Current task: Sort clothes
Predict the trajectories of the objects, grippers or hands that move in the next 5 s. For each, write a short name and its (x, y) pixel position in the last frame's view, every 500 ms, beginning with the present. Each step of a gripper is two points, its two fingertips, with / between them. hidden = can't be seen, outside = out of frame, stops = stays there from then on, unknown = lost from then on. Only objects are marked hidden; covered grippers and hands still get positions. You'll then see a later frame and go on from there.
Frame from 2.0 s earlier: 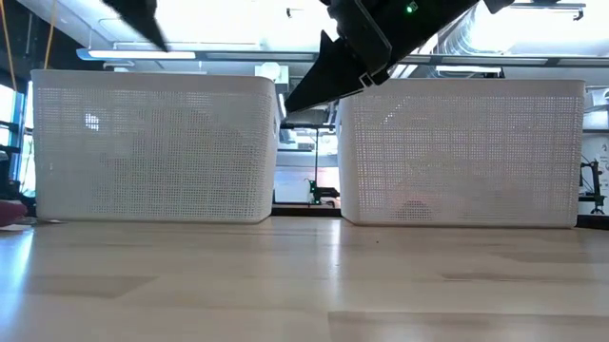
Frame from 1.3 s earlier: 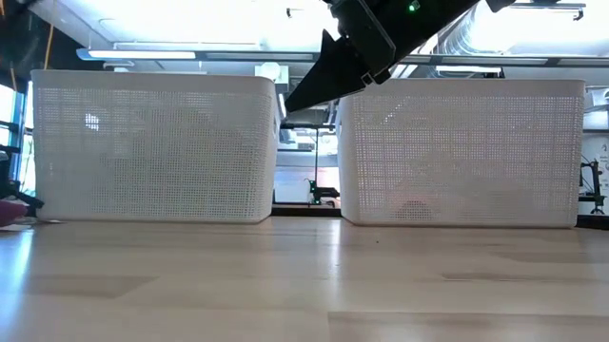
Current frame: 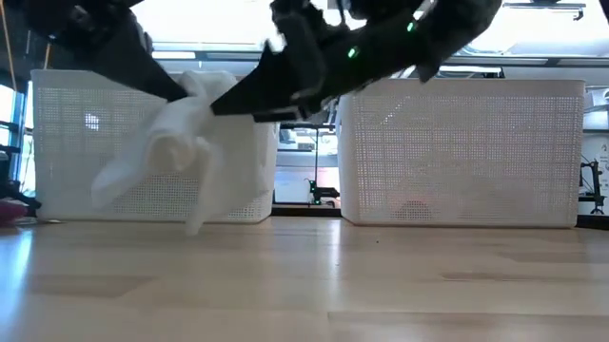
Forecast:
white cloth: (190, 150) (236, 127) (320, 67) hidden hidden hidden hidden hidden hidden hidden hidden
striped sock with maroon tip: (8, 213) (8, 213) (8, 213) (8, 213) (8, 213) hidden hidden hidden hidden (237, 112) (201, 113)
robot's left gripper: (185, 99)/(185, 99) (222, 54)/(221, 50) (174, 99)/(175, 95) (179, 106)/(179, 106) (179, 106)/(179, 106) (193, 81)/(185, 73) (26, 173)/(32, 176) (4, 216)/(15, 220) (133, 148)/(132, 147) (218, 20)/(218, 19) (221, 30)/(221, 30)
robot's right gripper: (219, 109)/(232, 118) (206, 120)/(210, 122) (314, 41)/(315, 41) (408, 93)/(408, 93) (411, 114)/(420, 117) outside/(362, 4) outside outside outside (269, 39)/(267, 50) (219, 94)/(227, 96)

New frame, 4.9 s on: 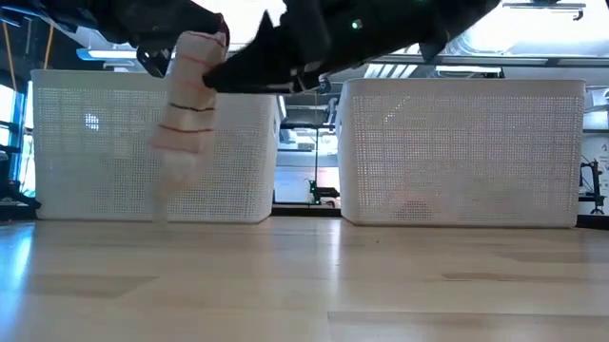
striped sock with maroon tip: (189, 116) (201, 118) (243, 86) (339, 38) hidden hidden hidden hidden hidden hidden hidden
robot's left gripper: (221, 28)/(221, 28) (220, 33)/(220, 32) (213, 101)/(213, 92) (201, 124)/(203, 117) (201, 124)/(203, 117) (201, 124)/(203, 117) (201, 124)/(203, 117) (205, 117)/(206, 111) (198, 74)/(181, 67) outside outside
robot's right gripper: (210, 82)/(217, 87) (212, 83)/(219, 87) (221, 78)/(222, 79) outside (421, 76)/(421, 76) (429, 113)/(432, 113) (417, 122)/(423, 121) (355, 10)/(358, 17) (325, 46)/(329, 47) (322, 72)/(328, 66) (310, 70)/(315, 62)

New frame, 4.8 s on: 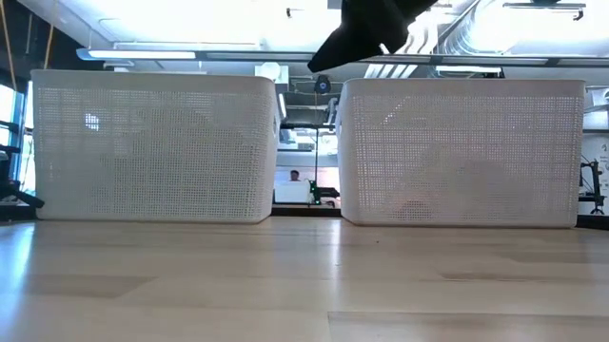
pale pink garment: hidden hidden hidden (258, 173) (275, 134) (292, 96) (337, 56) (405, 23) hidden hidden hidden
robot's left gripper: outside outside (57, 222)/(57, 222) (282, 94)/(282, 94) (268, 111)/(268, 112) (180, 107)/(177, 108) (158, 105)/(156, 108) (161, 104)/(159, 108) (164, 101)/(162, 105) (240, 3)/outside outside
robot's right gripper: (314, 67)/(320, 60) (309, 71)/(314, 65) (319, 80)/(323, 73) (315, 115)/(316, 114) (253, 211)/(258, 208) (276, 184)/(276, 184) outside (406, 26)/(406, 26) (437, 95)/(442, 93) (472, 41)/(470, 50) outside

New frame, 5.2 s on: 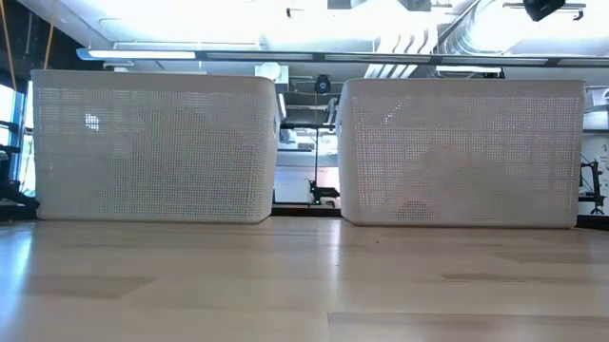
robot's left gripper: outside outside (161, 35)/(161, 35) (162, 69)/(162, 69) (160, 75)/(160, 75) (160, 76)/(160, 76) (148, 85)/(148, 85) (128, 56)/(128, 56) (132, 60)/(132, 60) (144, 68)/(144, 68) (147, 73)/(147, 73)
robot's right gripper: outside outside outside (489, 16)/(475, 28) (476, 59)/(470, 65) (492, 72)/(484, 79) (477, 101)/(472, 106) (477, 103)/(472, 108) (477, 103)/(472, 107) (472, 102)/(468, 107) (481, 104)/(475, 108)

